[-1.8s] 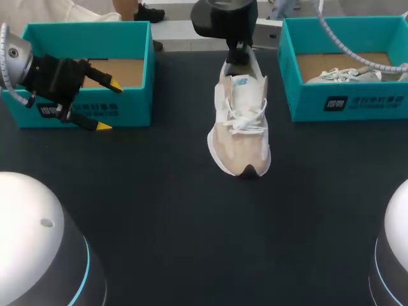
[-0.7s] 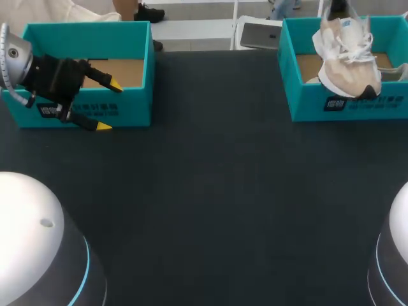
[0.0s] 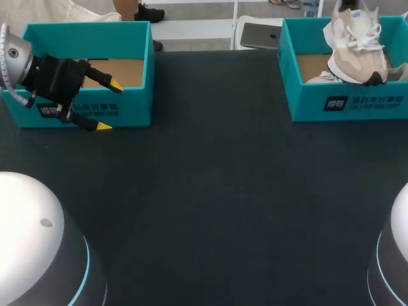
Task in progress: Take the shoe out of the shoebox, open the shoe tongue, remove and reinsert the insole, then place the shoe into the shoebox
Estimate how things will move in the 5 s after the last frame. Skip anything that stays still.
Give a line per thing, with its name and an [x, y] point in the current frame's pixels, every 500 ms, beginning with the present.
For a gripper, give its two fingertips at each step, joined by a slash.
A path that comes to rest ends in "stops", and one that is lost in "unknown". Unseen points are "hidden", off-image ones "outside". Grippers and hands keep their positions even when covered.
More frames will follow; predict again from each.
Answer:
beige and white sneaker: [358, 41] [369, 38] [381, 34] [384, 31] [374, 26] [365, 22] [359, 17] [355, 26] [353, 36] [351, 45] [350, 51]
robot's right gripper: [349, 12]/[349, 9] [369, 11]/[370, 7] [392, 5]/[392, 1] [402, 7]/[404, 4] outside outside outside [405, 22]/outside [400, 34]/[404, 34] [398, 44]/[402, 44] [396, 50]/[400, 49]

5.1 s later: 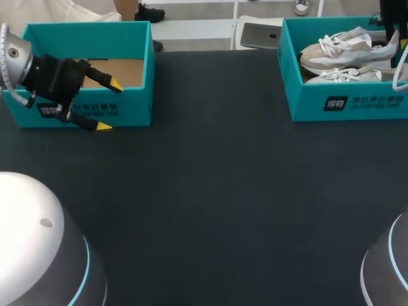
robot's left gripper: [120, 96]/[111, 129] [120, 96]/[111, 129] [120, 96]/[111, 129] [120, 96]/[111, 129] [120, 96]/[111, 129] [120, 96]/[111, 129] [120, 96]/[111, 129] [120, 96]/[111, 129] [118, 88]/[112, 120] [108, 70]/[114, 96] [100, 75]/[121, 95]
robot's right gripper: [395, 51]/[400, 50] [392, 51]/[396, 50] [391, 57]/[395, 56] [390, 59]/[394, 58] [385, 57]/[397, 56] [379, 42]/[404, 41] [373, 32]/[401, 32] [365, 33]/[398, 37] [362, 45]/[396, 46] [351, 61]/[386, 59] [353, 63]/[387, 61]

